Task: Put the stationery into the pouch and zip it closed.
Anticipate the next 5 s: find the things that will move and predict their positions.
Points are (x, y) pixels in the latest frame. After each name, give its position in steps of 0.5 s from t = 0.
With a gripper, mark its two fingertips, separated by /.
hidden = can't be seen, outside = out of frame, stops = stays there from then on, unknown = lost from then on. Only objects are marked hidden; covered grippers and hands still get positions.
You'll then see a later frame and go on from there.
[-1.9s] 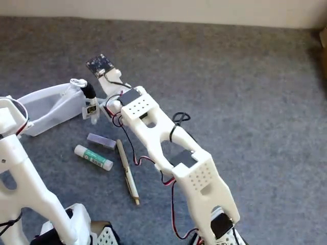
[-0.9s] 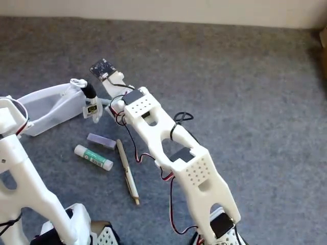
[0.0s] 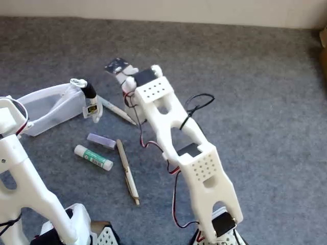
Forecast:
pastel blue and pink pen: (114, 109) (115, 109) (115, 109) (116, 110) (115, 105) (118, 114) (139, 115) (146, 121) (147, 126) (148, 127) (151, 129)
right gripper: (142, 120)/(151, 112) (150, 124)/(160, 116) (140, 109)/(150, 102) (122, 116)/(130, 107) (123, 116)/(130, 109) (129, 126)/(135, 120) (147, 126)/(154, 120) (155, 133)/(161, 127) (154, 133)/(161, 127) (146, 118)/(155, 111) (137, 113)/(148, 105)

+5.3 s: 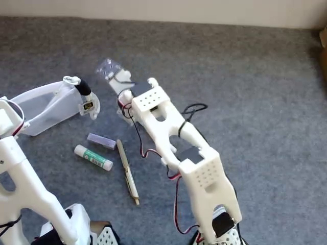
translucent white zip pouch: (49, 107) (49, 107) (49, 107) (49, 107) (49, 107) (56, 105) (64, 103) (73, 100) (80, 100) stops
pastel blue and pink pen: (156, 133) (156, 133) (152, 134) (150, 132) (149, 124) (140, 127) (129, 133) (118, 139) (102, 149) (92, 140) hidden
left gripper: (14, 122)/(18, 124) (15, 123)/(19, 125) (15, 123)/(19, 125) (15, 123)/(19, 125) (15, 123)/(19, 125) (22, 119)/(26, 120) (31, 113)/(35, 115) (40, 108)/(44, 109) (44, 107)/(48, 108) stops
right gripper: (133, 118)/(144, 109) (134, 119)/(145, 110) (132, 119)/(139, 114) (129, 115)/(136, 109) (133, 105)/(139, 101) (124, 105)/(131, 101) (112, 108)/(120, 104) (100, 111)/(109, 106) (72, 111)/(84, 102) (81, 149)/(92, 137) (81, 150)/(91, 138)

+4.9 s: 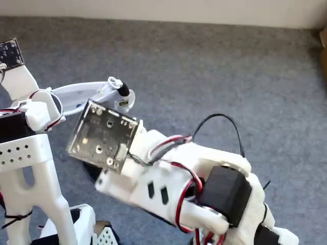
translucent white zip pouch: (82, 100) (82, 100) (82, 100) (82, 100) (83, 101) (68, 102) (44, 102) (21, 105) (19, 109) (17, 112) (17, 112)
pastel blue and pink pen: hidden (83, 112) (70, 93) (74, 97) (79, 101) hidden hidden hidden hidden hidden hidden
left gripper: (46, 107)/(50, 109) (46, 107)/(50, 109) (46, 107)/(50, 109) (46, 108)/(50, 109) (46, 108)/(50, 110) (34, 111)/(38, 113) (17, 115)/(21, 116) outside outside outside outside
right gripper: (85, 164)/(94, 152) (64, 94)/(78, 84) (60, 72)/(71, 63) (57, 76)/(72, 61) (53, 79)/(72, 60) (56, 95)/(75, 73) (62, 118)/(80, 97) (69, 137)/(86, 118) (79, 145)/(94, 127) (89, 151)/(102, 134) (94, 148)/(105, 133)

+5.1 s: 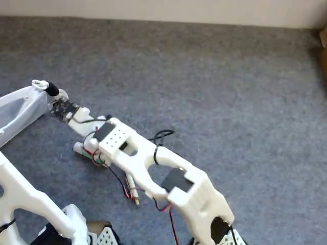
translucent white zip pouch: (17, 112) (17, 112) (17, 111) (22, 110) (50, 105) (84, 99) (91, 99) (91, 101) stops
purple eraser: hidden hidden hidden (94, 140) (90, 141) (86, 143) (85, 132) (86, 119) (85, 100) (79, 86) (75, 87)
right gripper: (95, 147)/(106, 133) (98, 145)/(104, 136) (97, 142)/(102, 133) (90, 142)/(96, 133) (80, 144)/(90, 132) (70, 146)/(84, 131) (70, 134)/(85, 120) (71, 118)/(88, 106) (71, 97)/(88, 87) (65, 81)/(83, 73) (62, 82)/(78, 74)

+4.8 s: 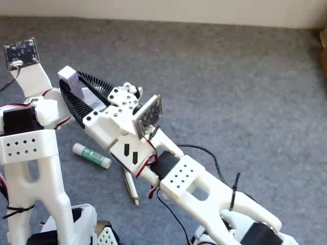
translucent white zip pouch: (90, 101) (87, 101) (86, 103) (73, 105) (34, 108) (24, 109) (24, 109) (24, 109) (24, 109) (24, 109) (28, 107)
purple eraser: (73, 85) (77, 91) (85, 99) hidden hidden hidden hidden hidden hidden hidden hidden
left gripper: (55, 106)/(59, 107) (51, 107)/(55, 109) (50, 108)/(54, 109) (37, 112)/(41, 113) outside outside outside outside outside (1, 127)/(5, 129) (4, 124)/(8, 126)
right gripper: (60, 80)/(78, 72) (64, 85)/(78, 77) (64, 93)/(84, 72) (68, 101)/(89, 77) (66, 140)/(90, 111) (76, 160)/(92, 130) (84, 163)/(98, 141) (87, 161)/(97, 147) (88, 154)/(95, 144) (88, 142)/(95, 133) (90, 131)/(98, 121)

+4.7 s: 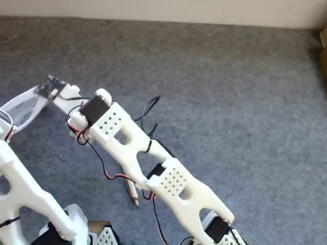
translucent white zip pouch: (25, 109) (31, 106) (56, 108) (86, 106) (97, 105) (95, 107) (88, 107) (82, 106) stops
green and white glue stick: hidden hidden (92, 97) (91, 90) (88, 85) (83, 88) (79, 98) (78, 105) (85, 95) (79, 88) (67, 85)
left gripper: (1, 127)/(5, 129) (6, 123)/(10, 125) (25, 117)/(29, 119) (52, 109)/(56, 110) (61, 104)/(65, 105) (58, 103)/(62, 105) (52, 103)/(56, 105) (47, 103)/(51, 105) stops
right gripper: (88, 138)/(95, 128) (92, 126)/(99, 116) (91, 113)/(101, 103) (88, 101)/(101, 91) (83, 96)/(98, 85) (78, 99)/(94, 87) (73, 110)/(89, 97) (70, 117)/(87, 103) (74, 103)/(93, 89) (67, 93)/(86, 81) (54, 88)/(73, 75)

